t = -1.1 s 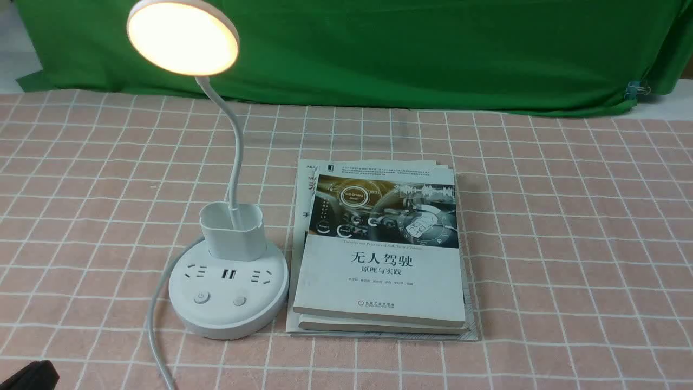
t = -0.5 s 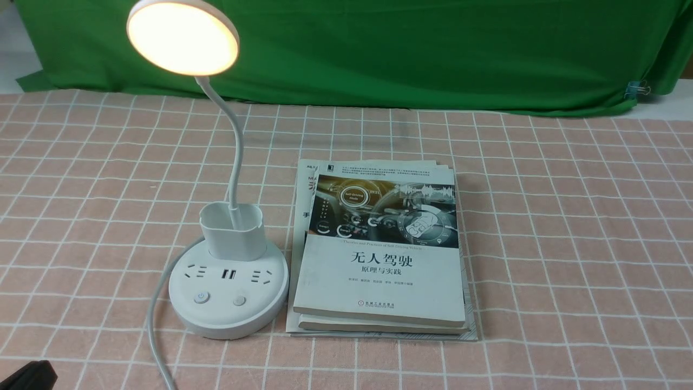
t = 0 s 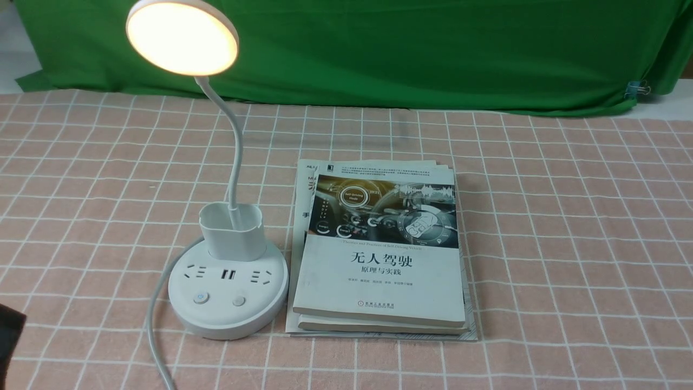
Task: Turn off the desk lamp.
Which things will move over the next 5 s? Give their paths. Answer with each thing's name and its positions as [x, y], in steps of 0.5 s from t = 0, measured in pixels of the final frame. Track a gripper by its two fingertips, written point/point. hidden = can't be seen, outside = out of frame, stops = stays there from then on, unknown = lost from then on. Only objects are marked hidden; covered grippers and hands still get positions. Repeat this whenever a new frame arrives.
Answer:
robot's left gripper: outside [63, 282]/[64, 282] [168, 325]/[168, 325] [244, 276]/[244, 276] [251, 280]/[252, 281] [246, 271]/[246, 271] [247, 280]/[248, 280] [240, 265]/[241, 266] [245, 265]/[246, 265] [250, 278]/[250, 278] [197, 272]/[197, 272]

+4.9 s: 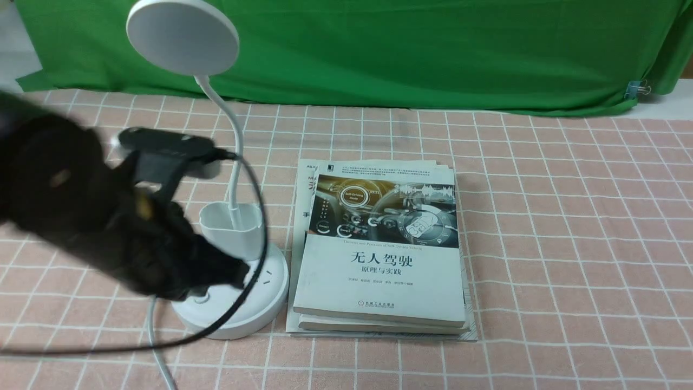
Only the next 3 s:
robot's left gripper: [212, 262]/[213, 262] [152, 298]/[153, 299] [138, 281]/[139, 281] [10, 317]/[11, 317] [31, 354]/[32, 354] stops

